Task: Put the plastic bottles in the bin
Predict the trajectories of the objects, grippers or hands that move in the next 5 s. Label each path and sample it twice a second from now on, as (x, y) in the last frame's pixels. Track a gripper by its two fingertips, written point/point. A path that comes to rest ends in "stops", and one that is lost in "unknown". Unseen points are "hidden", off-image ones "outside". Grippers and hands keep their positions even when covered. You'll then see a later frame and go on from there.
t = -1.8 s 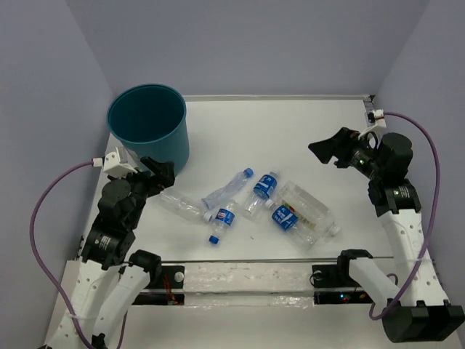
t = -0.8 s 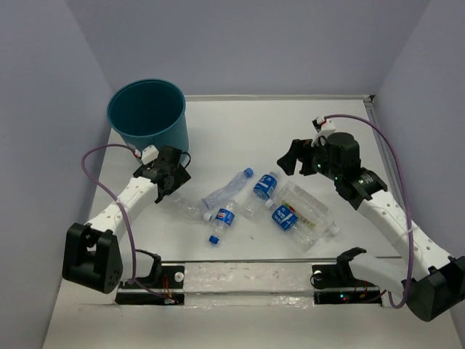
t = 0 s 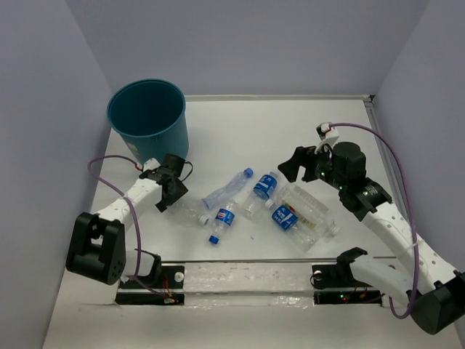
clear bottle with white cap: (181, 209) (170, 176) (155, 116) (141, 90) (140, 111) (140, 122) stops
large juice bottle with fruit label: (308, 210) (308, 210) (308, 210) (308, 210) (308, 210) (309, 208) (312, 204) (321, 171) (247, 128) (174, 84) (164, 72)
robot's left gripper: (166, 206)/(179, 195) (161, 196)/(174, 186) (130, 108)/(145, 97) (119, 86)/(134, 76) (116, 89)/(137, 74) (131, 83)/(156, 68) (147, 103)/(173, 95) (135, 123)/(162, 117) (123, 132)/(149, 126) (114, 137)/(139, 129) (116, 136)/(141, 129)
robot's right gripper: (278, 166)/(296, 161) (278, 173)/(298, 169) (275, 180)/(296, 176) (289, 191)/(313, 185) (287, 198)/(310, 189) (285, 195)/(305, 183) (293, 185)/(311, 176) (306, 147)/(328, 140) (256, 73)/(279, 65) (179, 55)/(196, 50) (163, 54)/(181, 47)

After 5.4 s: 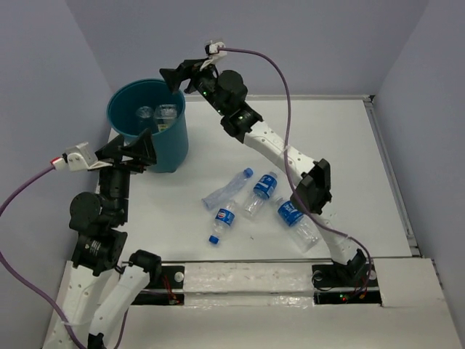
clear bottle with white cap: (145, 121) (132, 128) (132, 128) (132, 128) (132, 128) (132, 128) hidden hidden hidden (132, 128) (132, 128)
large juice bottle with fruit label: (166, 122) (162, 129) (160, 131) (160, 131) (160, 131) (160, 131) (160, 131) (160, 131) (159, 130) (157, 131) (152, 131)
bluish clear bottle with blue cap: (227, 190) (227, 190) (227, 190) (227, 190) (227, 190) (226, 187) (183, 130) (138, 75) (145, 98) (144, 104) (134, 105)
small Pepsi bottle: (224, 220) (224, 220) (224, 220) (224, 221) (226, 222) (229, 225) (232, 227) (232, 227) (232, 227) (222, 213) (197, 141)
robot's left gripper: (123, 133)/(149, 127) (185, 137)/(209, 140) (220, 158)/(239, 163) (227, 174)/(240, 180) (232, 175)/(236, 177) (230, 172)/(230, 172) (221, 113)/(221, 113) (119, 56)/(119, 56) (116, 82)/(140, 67) (112, 114)/(138, 106) (105, 141)/(131, 128)
robot's right gripper: (160, 70)/(182, 61) (251, 115)/(274, 103) (277, 193)/(295, 188) (279, 194)/(297, 189) (279, 195)/(298, 190) (278, 195)/(298, 190) (278, 195)/(297, 190) (271, 201)/(290, 195) (232, 226)/(248, 208) (227, 230)/(236, 217) (184, 148)/(197, 136)

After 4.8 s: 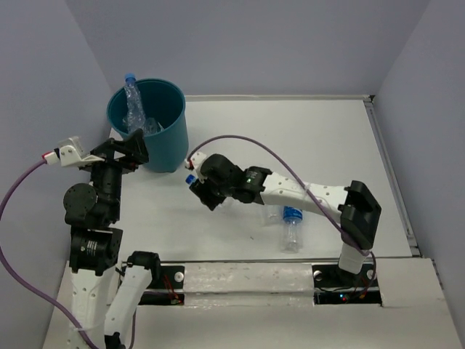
bluish clear bottle with blue cap: (134, 106) (134, 104) (134, 103) (134, 100) (134, 101) (134, 101) (134, 101) (134, 101) (134, 101) (139, 96) (149, 101)
small Pepsi bottle: (209, 192) (179, 65) (157, 103) (159, 123) stops
blue-label water bottle: (269, 198) (267, 196) (264, 196) (264, 196) (264, 196) (264, 196) (256, 193) (233, 161) (129, 81) (114, 95) (107, 95)
blue-label water bottle: (292, 221) (289, 220) (290, 220) (292, 220) (292, 220) (292, 220) (292, 220) (289, 217) (286, 212) (284, 207) (275, 187)
robot's left gripper: (114, 136)/(140, 127) (100, 143)/(125, 128) (104, 142)/(128, 128) (106, 131)/(130, 116) (230, 160)/(251, 161) (253, 180)/(275, 185) (255, 185)/(267, 189) (250, 146)/(262, 148) (114, 70)/(128, 61) (101, 93)/(113, 85) (99, 91)/(124, 75)
robot's right gripper: (204, 200)/(213, 188) (164, 69)/(181, 59) (142, 102)/(159, 89) (145, 98)/(165, 81) (278, 149)/(301, 149) (295, 195)/(318, 201) (293, 204)/(316, 210) (280, 204)/(301, 207) (280, 200)/(294, 201) (277, 196)/(290, 196) (266, 178)/(278, 176)

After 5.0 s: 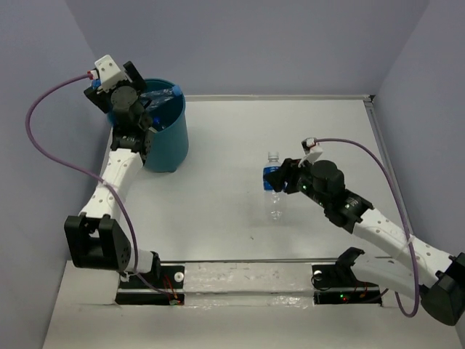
teal plastic bin: (148, 125) (148, 125) (148, 125) (148, 125) (148, 125) (148, 125) (151, 126) (160, 129) (182, 129) (196, 127) (199, 129)
clear bottle with white cap: hidden hidden (135, 129) (135, 129) (135, 129) (135, 129) (138, 131) (146, 133) (169, 134) (183, 133) (187, 135)
large juice bottle with fruit label: (151, 132) (151, 132) (151, 132) (151, 132) (151, 132) (151, 132) (152, 133) (159, 134) (181, 134) (196, 133) (199, 135)
bluish clear bottle with blue cap: (150, 101) (150, 101) (148, 102) (146, 103) (145, 99) (145, 98) (149, 101) (148, 103) (173, 103) (192, 100) (196, 102)
blue-label water bottle: (106, 95) hidden hidden hidden hidden hidden hidden hidden (129, 119) stops
blue-label water bottle: (274, 186) (249, 170) (207, 112) (170, 88) (164, 113) (169, 116) (173, 116) (172, 111) (197, 112) (213, 113) (217, 115)
robot's left gripper: (99, 88)/(124, 72) (111, 95)/(136, 80) (79, 100)/(98, 78) (95, 143)/(112, 122) (95, 147)/(112, 125) (79, 134)/(94, 111) (93, 127)/(106, 109) (110, 125)/(123, 108) (106, 120)/(121, 102) (112, 123)/(122, 103) (120, 120)/(126, 100)
robot's right gripper: (264, 176)/(276, 173) (235, 157)/(247, 151) (199, 106)/(211, 99) (155, 63)/(168, 57) (147, 101)/(167, 85) (162, 76)/(186, 59) (170, 112)/(188, 103) (178, 107)/(189, 102) (212, 106)/(223, 102) (214, 115)/(237, 107) (216, 104)/(239, 93)

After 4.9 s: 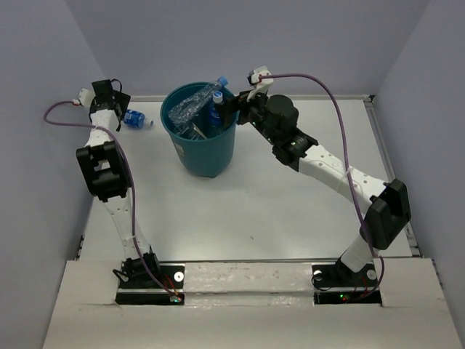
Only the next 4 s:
bluish clear bottle with blue cap: (196, 102) (196, 102) (196, 102) (196, 102) (197, 102) (206, 106) (206, 118) stops
blue-label water bottle: (129, 119) (129, 119) (130, 120) (90, 55) (152, 60) (186, 93) (198, 113) (199, 118) (199, 118)
blue-label water bottle: (217, 115) (218, 115) (218, 115) (218, 115) (218, 115) (219, 124) (215, 130) stops
robot's left gripper: (119, 123)/(126, 103) (127, 129)/(133, 110) (130, 125)/(134, 114) (100, 79)/(106, 64) (136, 47)/(149, 35) (183, 102)/(198, 96) (182, 110)/(207, 101) (145, 87)/(172, 77) (114, 157)/(136, 156)
robot's right gripper: (216, 104)/(240, 93) (213, 111)/(236, 98) (217, 114)/(239, 101) (236, 106)/(261, 94) (246, 118)/(271, 109) (249, 120)/(274, 111) (246, 124)/(270, 115) (257, 122)/(281, 113) (309, 166)/(330, 155)

